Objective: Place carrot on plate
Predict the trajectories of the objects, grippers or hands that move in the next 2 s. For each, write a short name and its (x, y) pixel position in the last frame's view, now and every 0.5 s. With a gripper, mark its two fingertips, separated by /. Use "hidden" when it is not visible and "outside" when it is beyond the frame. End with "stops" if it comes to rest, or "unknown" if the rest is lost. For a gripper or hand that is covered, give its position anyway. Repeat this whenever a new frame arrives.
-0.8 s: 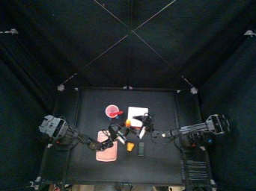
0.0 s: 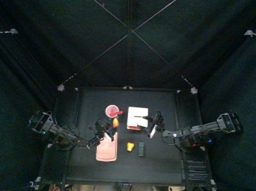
orange toy carrot: (116, 124) (112, 134) (108, 144) (108, 147) (110, 150)
left gripper: (113, 127)/(116, 129) (109, 136)/(113, 138) (105, 145)/(110, 147) (104, 144)/(110, 148) (103, 140)/(112, 147)

